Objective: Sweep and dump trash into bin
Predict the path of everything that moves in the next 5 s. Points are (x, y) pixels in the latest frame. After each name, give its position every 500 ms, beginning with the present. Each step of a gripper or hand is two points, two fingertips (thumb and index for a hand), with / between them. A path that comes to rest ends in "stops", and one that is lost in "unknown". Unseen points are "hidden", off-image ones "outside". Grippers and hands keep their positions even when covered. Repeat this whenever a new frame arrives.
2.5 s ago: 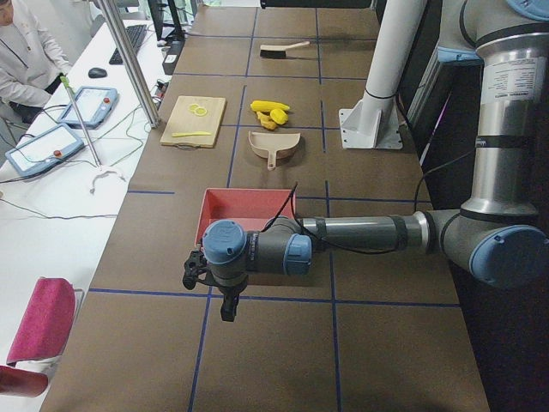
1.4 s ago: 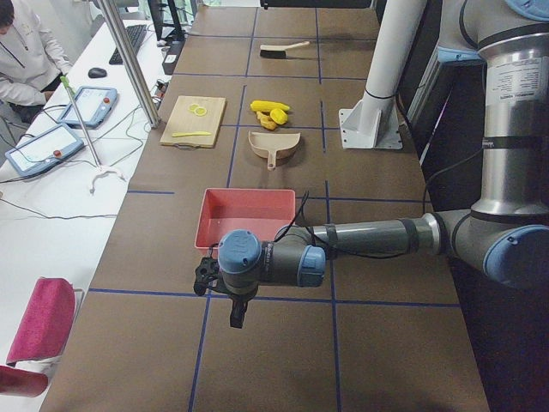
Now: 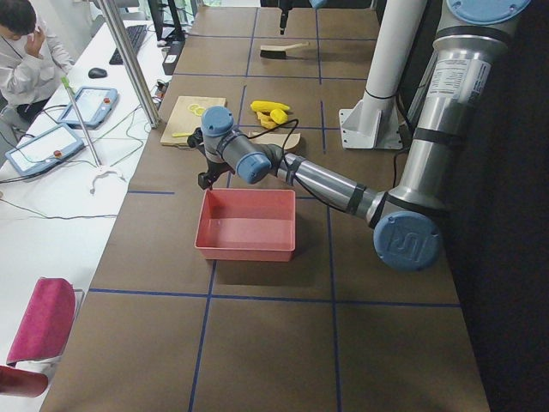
hand brush with black bristles: (280, 50) (280, 50) (280, 50) (279, 51) (279, 52) (277, 58) (274, 65) (271, 71) (271, 76) (273, 81) (275, 85)
robot's left gripper: (211, 190)/(231, 175) (219, 163)/(240, 151) (225, 148)/(246, 138) (232, 141)/(253, 133) (249, 143)/(270, 137) (255, 148)/(276, 144) (259, 153)/(280, 150) (259, 157)/(280, 156) (267, 160)/(285, 159) (272, 161)/(282, 161) (274, 160)/(281, 159)
robot's right gripper: (281, 34)/(283, 28) (288, 42)/(289, 35) (294, 49)/(295, 41) (298, 51)/(298, 44) (299, 52)/(299, 50) (295, 60)/(295, 57) (293, 67)/(292, 65) (293, 70)/(292, 68) (296, 76)/(295, 74) (297, 80)/(296, 78) (299, 82)/(298, 80)

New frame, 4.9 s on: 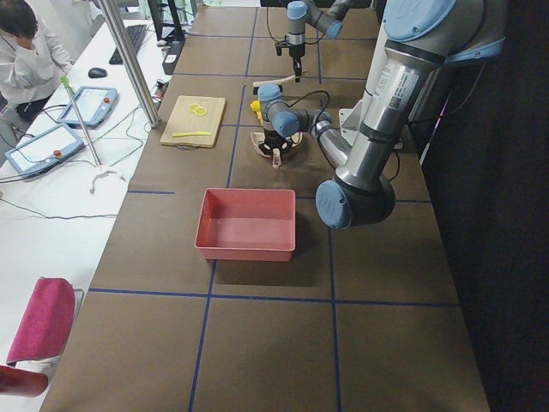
beige dustpan: (276, 144) (274, 141) (273, 138) (272, 137) (271, 136) (270, 134) (271, 133) (271, 132) (271, 131) (271, 131) (261, 129)
hand brush with black bristles: (274, 84) (276, 86) (276, 89) (275, 93) (274, 97) (274, 101) (274, 103) (274, 106) (274, 102) (274, 97) (273, 83)
yellow corn cob: (269, 106) (269, 106) (269, 107) (269, 108) (268, 110) (267, 113) (265, 117) (264, 121) (265, 121) (266, 119) (256, 118)
tan ginger root: (266, 121) (265, 120) (263, 119) (261, 118) (256, 118) (250, 119) (253, 122) (255, 125) (256, 125) (256, 124) (247, 125)
robot's left gripper: (274, 160)/(281, 160) (272, 156)/(280, 155) (271, 153)/(278, 152) (271, 152)/(278, 151) (270, 150)/(277, 150) (270, 148)/(277, 147) (270, 147)/(277, 146) (270, 145)/(277, 144) (271, 145)/(278, 144) (270, 143)/(277, 143) (270, 139)/(276, 139)
robot's right gripper: (298, 82)/(297, 79) (299, 83)/(299, 81) (300, 86)/(299, 84) (300, 91)/(299, 88) (298, 98)/(298, 96) (300, 102)/(300, 100) (300, 106)/(300, 104) (300, 107)/(300, 105) (301, 106)/(301, 104) (300, 98)/(300, 96) (298, 83)/(299, 81)

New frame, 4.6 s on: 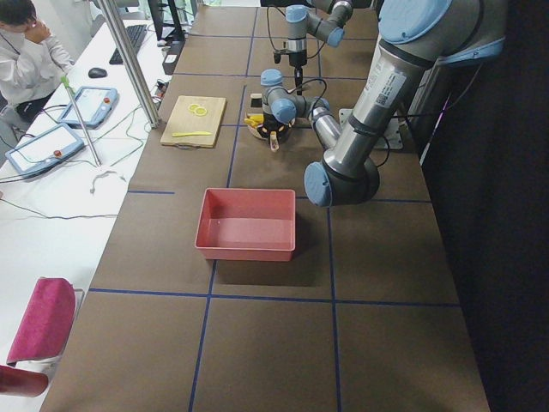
beige dustpan: (271, 130) (258, 128) (246, 126) (228, 134) (211, 157) (205, 192) (200, 216) (198, 222) (198, 220) (211, 193) (232, 151)
hand brush with black bristles: (274, 96) (273, 79) (272, 63) (272, 50) (274, 43) stops
yellow corn cob: (266, 118) (253, 118) (240, 118) (223, 126) (207, 149) (199, 183) (199, 204) (216, 205) (240, 209) (250, 210) (250, 209)
yellow toy potato: (278, 126) hidden hidden hidden hidden hidden hidden (226, 224) hidden hidden (225, 227)
tan ginger root: (256, 124) (244, 125) (233, 126) (218, 136) (200, 161) (186, 194) (185, 214) (200, 218) (214, 225) (218, 226) (216, 221)
human hand on the left: (30, 28)/(36, 22) (31, 29)/(36, 23) (31, 30)/(35, 24) (31, 31)/(35, 26) (30, 33)/(34, 27) (27, 35)/(32, 28) (24, 36)/(30, 29) (23, 36)/(30, 31) (25, 35)/(34, 36) (26, 34)/(36, 35) (27, 33)/(36, 30)
robot's left gripper: (270, 143)/(277, 142) (269, 138)/(276, 138) (259, 138)/(266, 137) (238, 154)/(246, 151) (226, 182)/(235, 180) (210, 225)/(221, 223) (194, 248)/(206, 249) (183, 242)/(194, 246) (177, 238)/(187, 243) (193, 212)/(204, 215) (220, 164)/(229, 164)
robot's right gripper: (301, 95)/(301, 93) (297, 79)/(298, 77) (294, 61)/(295, 59) (293, 50)/(294, 48) (295, 42)/(295, 39) stops

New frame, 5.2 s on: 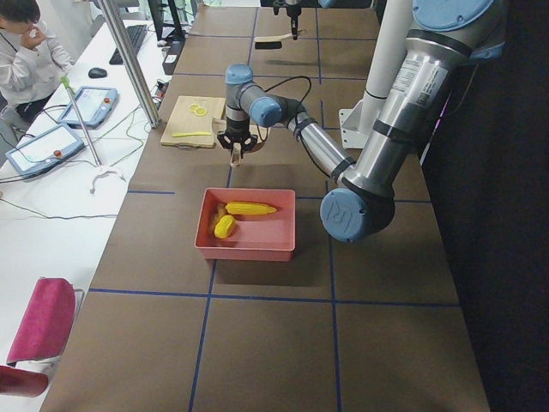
beige dustpan: (238, 137) (250, 136) (259, 136) (263, 138) (267, 140) stops
human hand on the left: (27, 33)/(36, 28) (27, 33)/(36, 28) (29, 34)/(37, 31) (34, 39)/(42, 39) (39, 43)/(47, 47) (43, 47)/(51, 54) (44, 49)/(52, 55) (46, 51)/(53, 56) (47, 51)/(53, 57) outside outside
robot's left gripper: (231, 158)/(240, 159) (246, 152)/(253, 152) (254, 152)/(262, 152) (262, 154)/(270, 154) (264, 154)/(271, 154) (262, 152)/(275, 153) (246, 148)/(268, 149) (215, 164)/(240, 164) (206, 194)/(233, 187) (210, 237)/(232, 219) (229, 266)/(243, 240)

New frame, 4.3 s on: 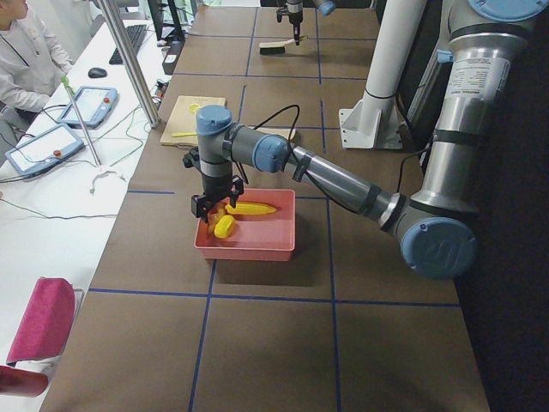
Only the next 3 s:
robot's left gripper: (207, 222)/(232, 208) (224, 261)/(240, 236) (230, 271)/(242, 244) (232, 281)/(238, 251) (232, 286)/(237, 255) (233, 289)/(238, 259) (237, 293)/(242, 262)
robot's right gripper: (298, 45)/(298, 43) (299, 46)/(299, 43) (300, 44)/(300, 36) (294, 22)/(296, 15) (293, 9)/(295, 3) outside outside

